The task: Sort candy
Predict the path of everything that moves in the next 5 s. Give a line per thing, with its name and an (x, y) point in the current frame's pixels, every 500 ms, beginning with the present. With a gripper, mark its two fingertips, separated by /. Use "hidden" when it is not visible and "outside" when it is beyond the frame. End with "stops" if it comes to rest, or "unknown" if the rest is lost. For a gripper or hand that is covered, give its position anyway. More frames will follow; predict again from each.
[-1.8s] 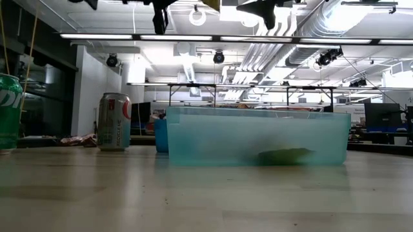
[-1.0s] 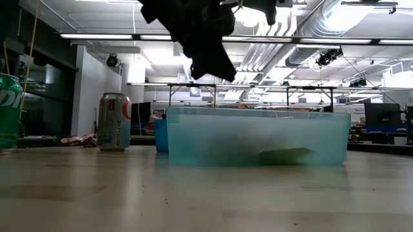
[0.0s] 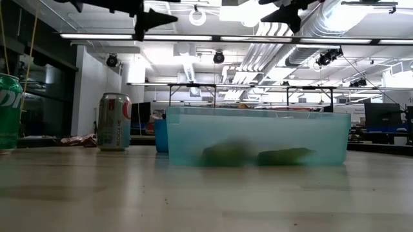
robot's right gripper: (259, 5)/(261, 20) (279, 48)/(291, 54) (313, 98)/(329, 100) (320, 134)/(337, 140) (322, 147)/(340, 153) (328, 152)/(343, 156) (339, 155)/(339, 155) (321, 115)/(321, 115) (306, 87)/(306, 87) (268, 16)/(268, 16) outside

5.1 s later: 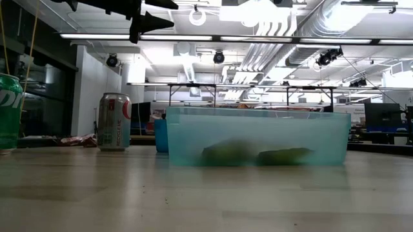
yellow candy packet: hidden hidden (243, 57) (253, 98) (255, 117) (259, 148) stops
robot's left gripper: (174, 25)/(178, 9) (174, 25)/(178, 9) (174, 25)/(178, 9) (174, 25)/(178, 9) (174, 25)/(178, 9) (174, 25)/(178, 10) (174, 24)/(178, 9) (175, 23)/(178, 8) (175, 22)/(178, 7) (148, 53)/(156, 48) (93, 115)/(103, 116)
robot's right gripper: outside (243, 3)/(243, 3) (249, 68)/(249, 68) (258, 106)/(258, 106) (261, 106)/(259, 107) (264, 92)/(251, 99) (232, 22)/(232, 34) outside/(229, 17) outside/(239, 13) (234, 0)/(236, 24) (235, 5)/(237, 29)

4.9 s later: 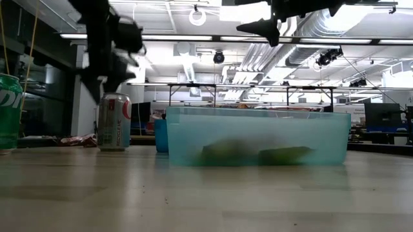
red wrapped candy: (89, 142) (89, 142) (89, 142) (89, 142) (126, 87) (168, 11) (196, 3) (196, 3) (197, 3) (196, 3) (218, 12)
robot's left gripper: (99, 103)/(109, 104) (95, 128)/(106, 128) (88, 134)/(99, 136) (86, 144)/(93, 145) (125, 92)/(126, 92) (166, 17)/(166, 16) (188, 8)/(188, 7) (191, 2)/(191, 0) (196, 4)/(196, 3) (196, 4)/(196, 1) (177, 25)/(178, 14)
robot's right gripper: (235, 5)/(237, 29) (235, 7)/(237, 31) (236, 8)/(238, 32) (237, 13)/(239, 36) (237, 13)/(239, 36) outside/(234, 18) outside/(234, 16) outside/(225, 18) outside outside (215, 3)/(215, 4)

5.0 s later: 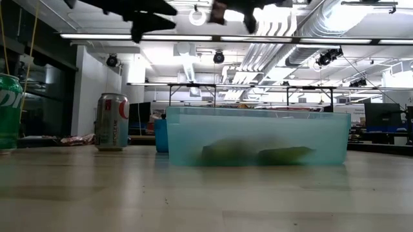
red wrapped candy: (218, 12) (274, 52) hidden hidden hidden hidden hidden hidden hidden hidden hidden
dark wrapped candy: hidden hidden hidden hidden hidden hidden hidden hidden hidden (196, 0) (205, 0)
robot's left gripper: (177, 25)/(178, 14) (154, 38)/(159, 27) (154, 38)/(160, 27) (156, 36)/(161, 24) (148, 45)/(157, 38) (117, 110)/(128, 111) (109, 139)/(119, 141) (111, 138)/(112, 138) (143, 75)/(143, 75) (188, 0)/outside outside
robot's right gripper: (215, 3)/(215, 4) (268, 48)/(268, 49) (275, 107)/(277, 108) (261, 82)/(272, 88) (245, 6)/(249, 25) (243, 14)/(248, 33) (244, 15)/(249, 34) (244, 16)/(249, 35) (242, 15)/(248, 33) outside/(236, 5) outside

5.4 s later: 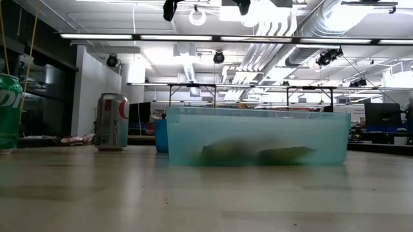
dark wrapped candy: hidden (208, 0) (238, 18) hidden hidden hidden hidden hidden hidden hidden hidden
brown wrapped candy bar: (72, 140) (72, 140) (72, 140) (72, 140) (72, 140) (72, 140) (72, 140) (72, 140) (73, 141) (101, 104) (170, 10)
robot's left gripper: outside outside (168, 27)/(173, 15) (163, 46)/(171, 33) (164, 44)/(171, 31) (127, 63)/(139, 61) (81, 110)/(96, 114) (69, 132)/(85, 140) (69, 141)/(78, 145) (105, 116)/(105, 116) (167, 10)/(167, 10)
robot's right gripper: outside outside (235, 11)/(235, 12) (274, 100)/(275, 101) (274, 103)/(285, 109) (264, 86)/(276, 98) (263, 84)/(275, 96) (263, 84)/(275, 96) (261, 83)/(273, 96) (258, 80)/(269, 93) (238, 13)/(239, 35)

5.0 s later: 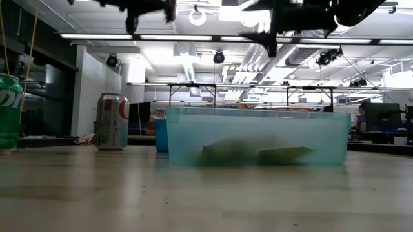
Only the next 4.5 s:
brown wrapped candy bar: (170, 10) (205, 6) (208, 3) (209, 3) (209, 5) (210, 8) (263, 74) hidden hidden hidden
robot's left gripper: (167, 10)/(167, 10) outside outside outside outside (197, 15)/outside (159, 52)/(162, 36) (156, 57)/(160, 41) stops
robot's right gripper: (238, 13)/(239, 35) outside outside/(220, 5) outside/(209, 1) outside outside (255, 63)/(255, 63) (282, 106)/(286, 108) (278, 80)/(291, 85) (299, 101)/(315, 102)

